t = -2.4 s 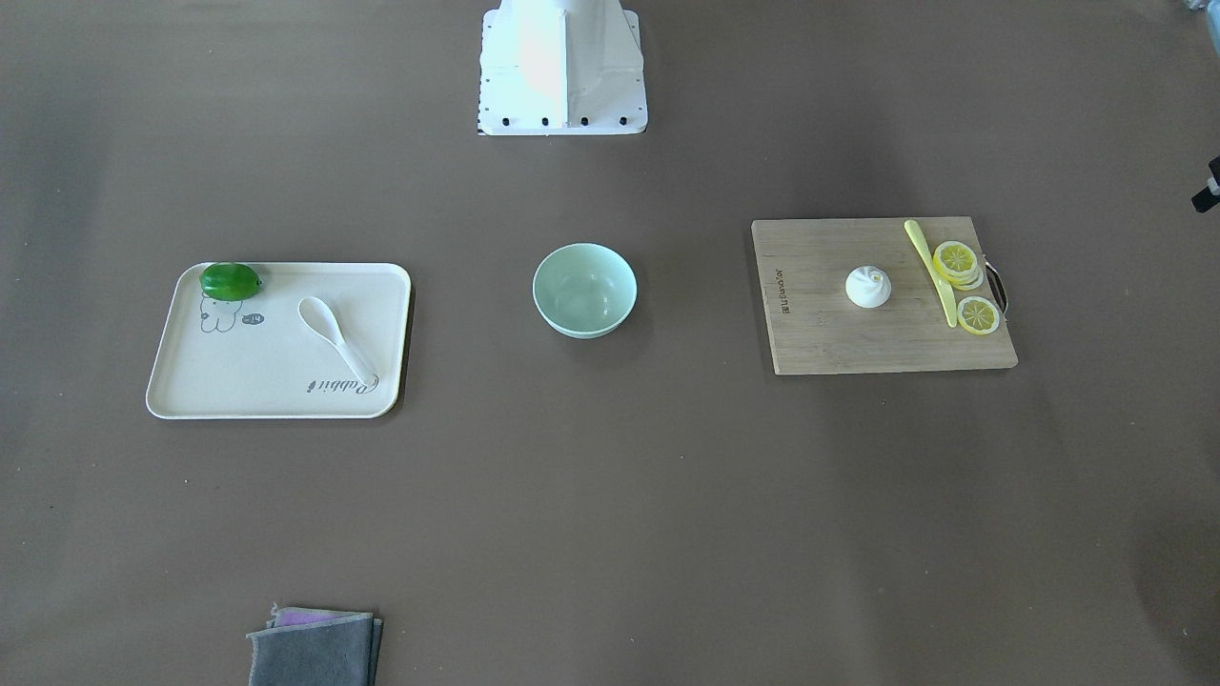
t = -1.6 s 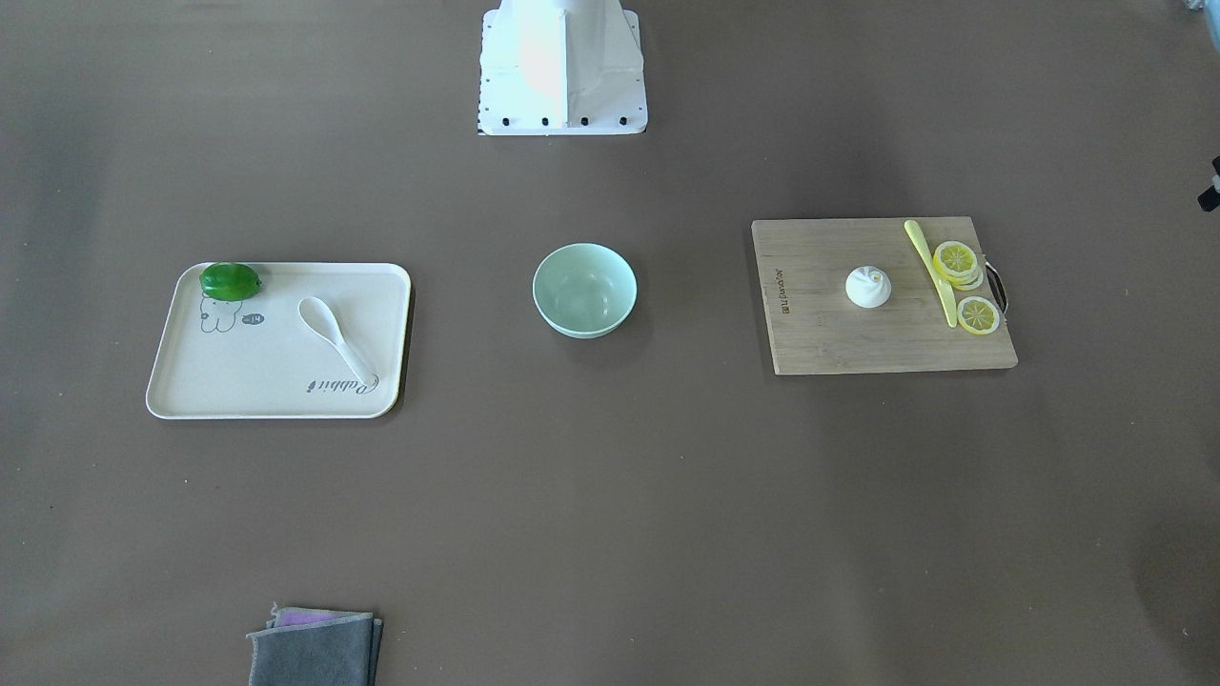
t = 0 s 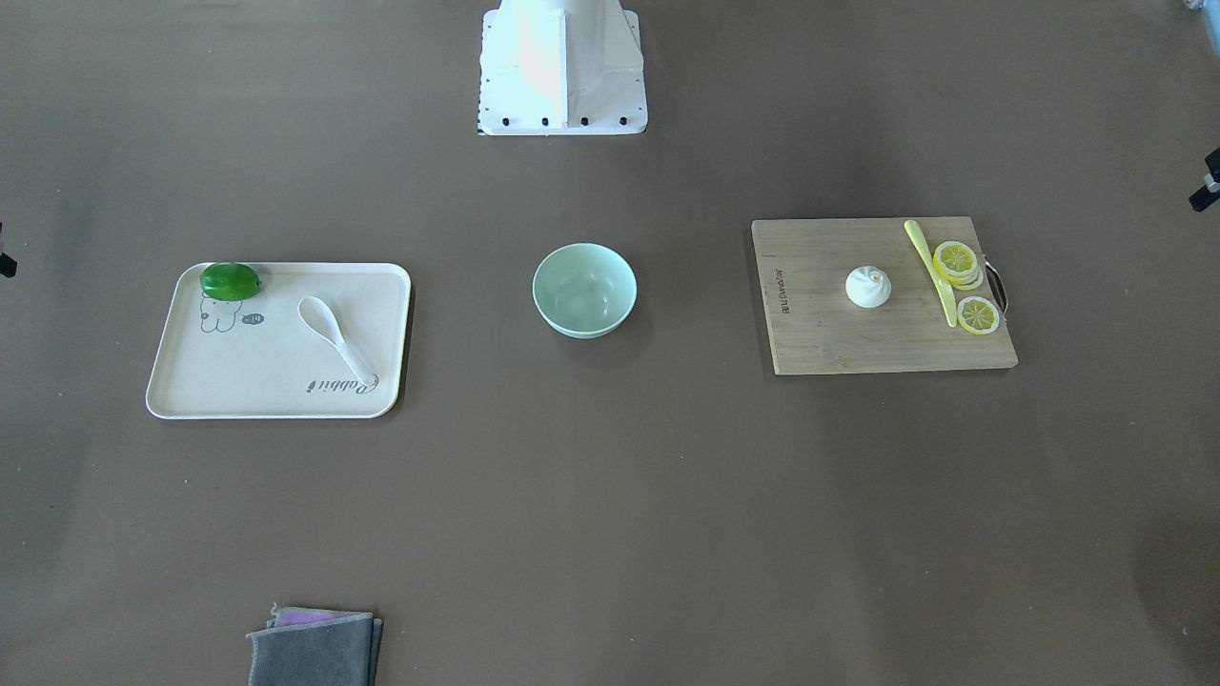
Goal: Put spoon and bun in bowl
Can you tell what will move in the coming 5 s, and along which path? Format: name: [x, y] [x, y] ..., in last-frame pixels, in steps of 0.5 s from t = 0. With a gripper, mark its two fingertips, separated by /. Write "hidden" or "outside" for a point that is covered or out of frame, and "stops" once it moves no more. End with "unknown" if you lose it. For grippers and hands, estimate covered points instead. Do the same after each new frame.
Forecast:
white ceramic spoon: [335, 337] [335, 337] [335, 337] [341, 339] [352, 342] [411, 332] [519, 310] [573, 304] [571, 328] [563, 372] [562, 373]
robot's left gripper: outside/[1197, 211] outside/[1192, 215] outside/[1193, 224] outside/[1194, 227] outside/[1194, 229] [1172, 287]/[1102, 273] [1037, 313]/[970, 302] [983, 314]/[918, 303] [927, 295]/[865, 283] [892, 283]/[839, 272] [862, 284]/[846, 280]
robot's right gripper: [11, 272]/outside [187, 306]/[120, 343] [331, 313]/[280, 346] [359, 325]/[317, 351] [356, 337]/[340, 347] [424, 331]/[406, 338] [557, 295]/[540, 299] [601, 293]/[585, 293] [593, 312]/[575, 311] [608, 311]/[548, 308] [585, 303]/[523, 302]

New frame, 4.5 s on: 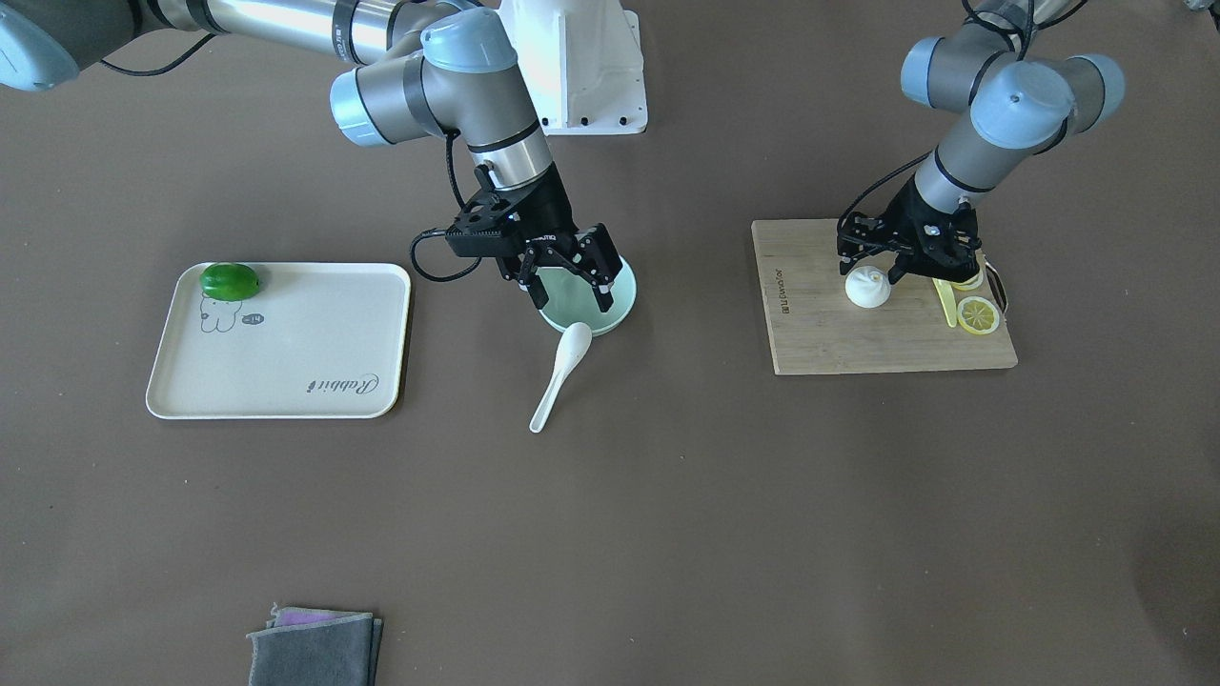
white steamed bun: [867, 286] [849, 287] [755, 294] [650, 302] [579, 307] stops
robot's left gripper: [891, 284]/[840, 273] [861, 284]/[845, 280] [733, 276]/[722, 273] [601, 252]/[594, 250] [636, 267]/[585, 256] [763, 283]/[695, 267] [985, 282]/[911, 262] outside/[1142, 238] outside/[1192, 225] outside/[1206, 237] outside/[1206, 235]
robot's right gripper: [608, 311]/[548, 308] [583, 302]/[521, 302] [470, 286]/[409, 289] [353, 291]/[288, 295] [291, 299]/[222, 305] [231, 308]/[158, 317] [133, 302]/[56, 308] outside outside outside outside

